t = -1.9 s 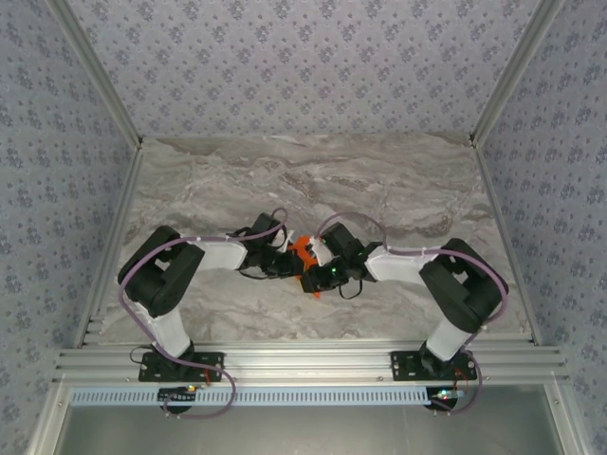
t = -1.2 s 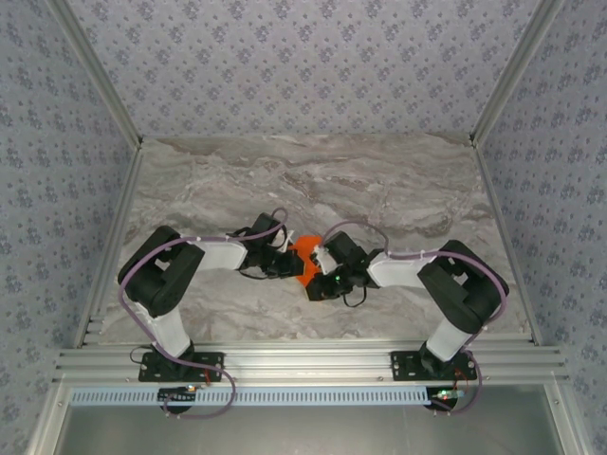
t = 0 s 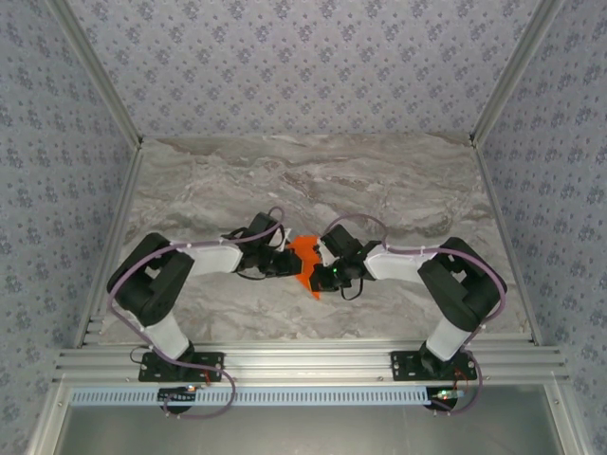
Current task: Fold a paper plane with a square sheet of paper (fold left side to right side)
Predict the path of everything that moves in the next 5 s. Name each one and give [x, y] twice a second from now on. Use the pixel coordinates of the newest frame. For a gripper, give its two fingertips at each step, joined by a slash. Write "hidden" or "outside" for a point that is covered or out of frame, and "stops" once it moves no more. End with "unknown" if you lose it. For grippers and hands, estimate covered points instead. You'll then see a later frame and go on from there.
robot's left gripper: [300, 271]/[302, 271] [308, 278]/[308, 278] [306, 284]/[306, 284] [301, 279]/[301, 279] [284, 262]/[284, 262] [289, 259]/[289, 259] [302, 268]/[302, 268] [303, 268]/[303, 268] [303, 268]/[303, 268] [290, 256]/[301, 255] [283, 265]/[295, 262]
robot's right gripper: [313, 289]/[313, 289] [313, 289]/[313, 289] [313, 289]/[313, 289] [312, 288]/[313, 288] [312, 288]/[312, 288] [312, 287]/[312, 287] [316, 288]/[317, 288] [315, 292]/[315, 292] [323, 299]/[324, 299] [317, 268]/[318, 268] [312, 269]/[313, 269]

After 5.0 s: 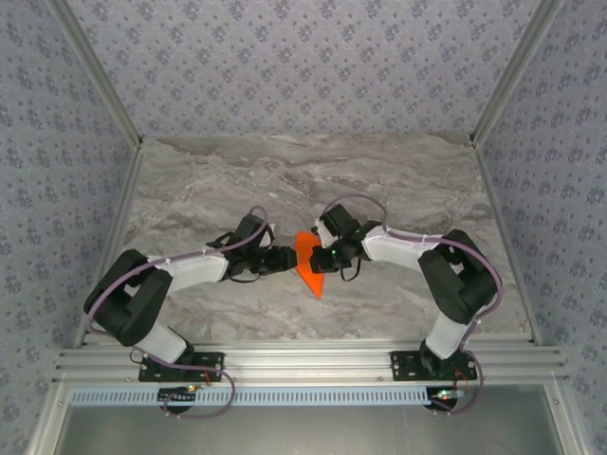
robot's left gripper: [283, 265]/[296, 262] [289, 266]/[301, 262] [298, 259]/[305, 256] [300, 256]/[308, 253] [300, 256]/[307, 253] [301, 256]/[305, 253] [303, 253]/[305, 252] [303, 253]/[306, 251] [293, 249]/[305, 242] [282, 251]/[293, 245] [294, 263]/[301, 260]
robot's right gripper: [313, 269]/[313, 269] [321, 272]/[321, 272] [319, 270]/[324, 269] [305, 278]/[317, 272] [307, 282]/[320, 275] [306, 286]/[320, 278] [305, 288]/[318, 280] [310, 285]/[315, 282] [314, 283]/[314, 283] stops

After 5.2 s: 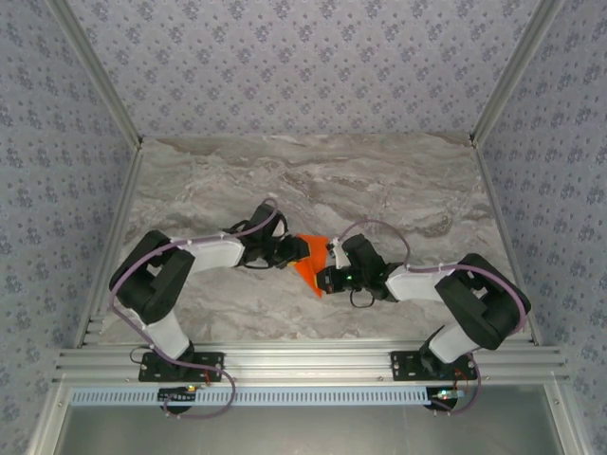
robot's right gripper: [316, 281]/[316, 281] [318, 283]/[319, 283] [318, 283]/[318, 283] [317, 281]/[317, 281] [318, 281]/[318, 281] [318, 280]/[319, 280] [319, 261]/[325, 263] [314, 258]/[319, 261] [318, 261]/[318, 262] [323, 262]/[324, 262] [324, 261]/[324, 261]

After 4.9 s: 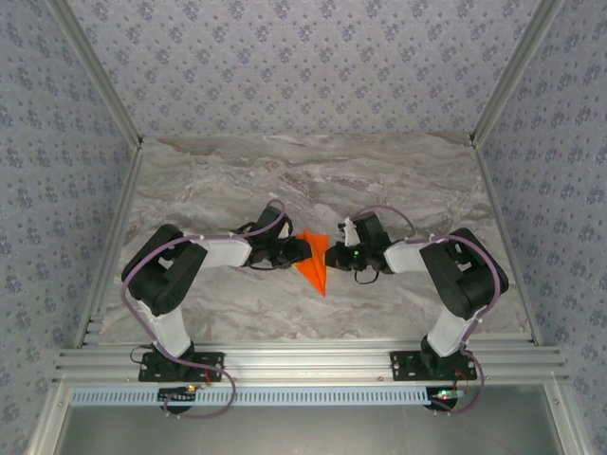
robot's left gripper: [303, 260]/[310, 256] [303, 260]/[310, 256] [303, 259]/[310, 256] [313, 248]/[318, 246] [317, 250]/[321, 248] stops
robot's right gripper: [323, 261]/[324, 261] [324, 260]/[325, 260] [324, 261]/[325, 261] [324, 261]/[325, 261] [324, 261]/[325, 261] [325, 261]/[325, 261] [328, 249]/[335, 249] [311, 279]/[317, 279] [313, 283]/[319, 283] [313, 285]/[319, 285] [316, 287]/[320, 287]

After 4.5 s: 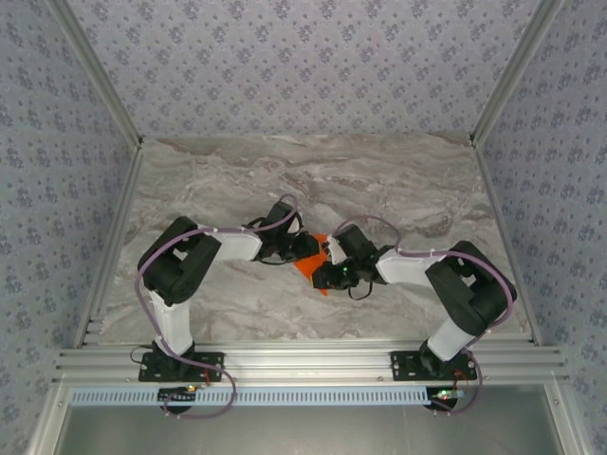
robot's left gripper: [314, 254]/[318, 252] [314, 254]/[318, 252] [315, 254]/[318, 253] [315, 254]/[318, 253] [315, 254]/[318, 253] [311, 255]/[316, 253] [315, 262]/[317, 262] [321, 271]/[323, 271] [321, 267]/[322, 267] [314, 250]/[315, 250] [312, 244]/[313, 243]
robot's right gripper: [313, 285]/[319, 285] [316, 287]/[320, 287] [323, 293]/[326, 293] [331, 304]/[334, 304] [321, 286]/[323, 286] [326, 288]/[326, 288] stops

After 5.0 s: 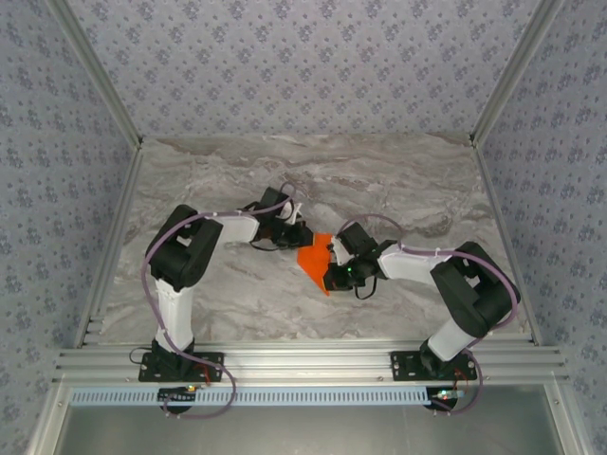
orange folded paper: [316, 259] [316, 259] [318, 259] [319, 260] [321, 252] [323, 245] [331, 220] [337, 209] [337, 220] [326, 234] [313, 245]
robot's left gripper: [312, 243]/[313, 243] [304, 233]/[305, 232] [280, 216]/[288, 213] [303, 245]/[313, 242] [319, 239]/[323, 237] [324, 216]/[324, 216] [329, 181]/[329, 181] [336, 182]/[336, 182] [296, 193]/[306, 188] [241, 218]/[259, 218] [221, 222]/[243, 221]
robot's right gripper: [327, 288]/[328, 288] [327, 288]/[327, 288] [325, 285]/[334, 285] [345, 264]/[365, 262] [350, 269]/[373, 270] [346, 261]/[358, 268] [335, 246]/[339, 247] [332, 230]/[333, 230] [342, 238]/[343, 238] [338, 256]/[338, 255] [344, 257]/[344, 256]

